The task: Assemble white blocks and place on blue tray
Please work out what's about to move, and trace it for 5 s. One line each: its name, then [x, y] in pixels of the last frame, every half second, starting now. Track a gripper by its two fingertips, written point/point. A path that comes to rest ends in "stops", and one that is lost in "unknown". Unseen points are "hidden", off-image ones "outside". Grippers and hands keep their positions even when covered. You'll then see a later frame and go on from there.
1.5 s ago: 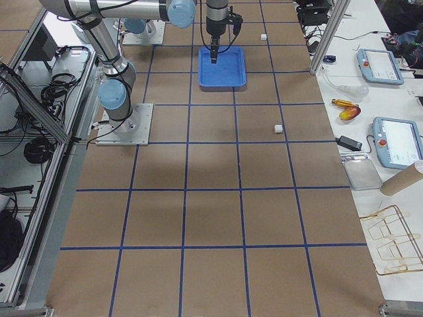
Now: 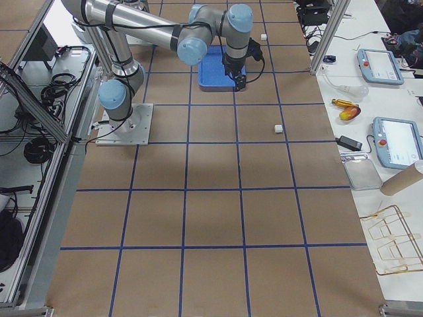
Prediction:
robot's left gripper: outside outside outside/[246, 6] [251, 3]/[252, 11] [252, 4]/[253, 12] [253, 6]/[253, 14] [261, 13]/[261, 21] [268, 26]/[267, 34] [267, 31]/[266, 39] [265, 35]/[264, 43] [264, 33]/[264, 41]
robot's right gripper: [228, 76]/[237, 91] [238, 88]/[248, 104] [244, 98]/[258, 110] [249, 107]/[265, 118] [254, 119]/[271, 127] [258, 123]/[275, 130] [259, 124]/[276, 131] [258, 124]/[276, 131] [259, 124]/[276, 131] [260, 123]/[277, 129] [264, 128]/[282, 132]

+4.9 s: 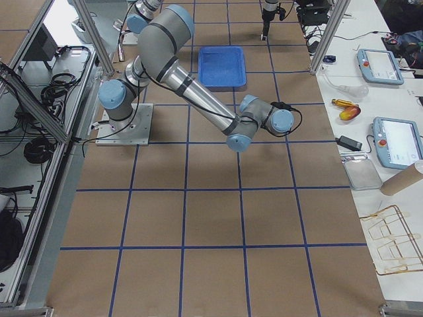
small white block: [264, 37] [264, 37] [262, 37] [261, 37] [249, 46] [237, 55] [225, 64] hidden hidden hidden hidden
robot's left gripper: [264, 34]/[264, 41] [263, 36]/[263, 41] [263, 37]/[263, 40] [260, 37]/[260, 40] [244, 41]/[245, 44] [230, 53]/[231, 57] [225, 63]/[225, 67] [223, 65]/[223, 69] [224, 62]/[224, 68] [227, 56]/[227, 63] [228, 60]/[228, 62]
robot's right gripper: [263, 127]/[280, 131] [270, 131]/[288, 134] [274, 129]/[292, 130] [272, 130]/[289, 130] [270, 130]/[286, 131] [273, 130]/[282, 130] [276, 124]/[283, 124] [275, 103]/[282, 104] [268, 85]/[274, 85] [252, 76]/[258, 77] [234, 77]/[240, 78]

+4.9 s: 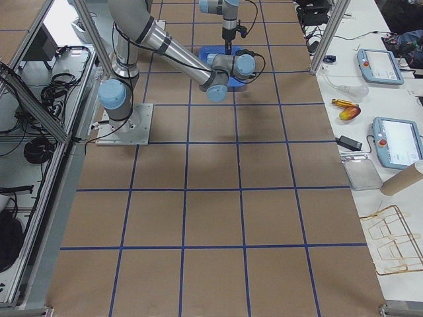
robot's right gripper: [238, 77]/[244, 77] [227, 75]/[233, 75] [223, 72]/[229, 72] [221, 73]/[227, 73] [219, 72]/[225, 72] [219, 74]/[225, 74] [219, 74]/[225, 74] [219, 72]/[224, 73] [218, 72]/[224, 72] [217, 71]/[228, 71] [217, 67]/[232, 68]

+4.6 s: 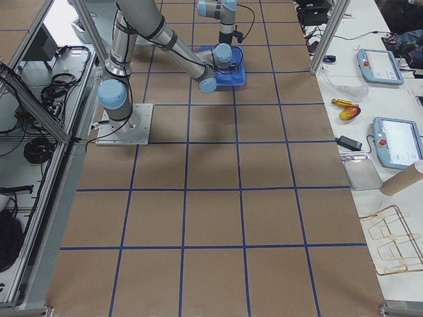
robot's left gripper: [224, 65]/[224, 65] [223, 65]/[223, 65] [223, 65]/[223, 65] [222, 65]/[222, 65] [224, 63]/[224, 63] [233, 51]/[233, 51] [237, 33]/[237, 33] [236, 15]/[236, 15] outside outside outside
robot's right gripper: [216, 70]/[229, 71] [218, 67]/[233, 68] [225, 68]/[240, 73] [236, 65]/[248, 75] [239, 60]/[246, 74] [233, 67]/[238, 82] [222, 61]/[223, 75] [217, 52]/[216, 66] stops

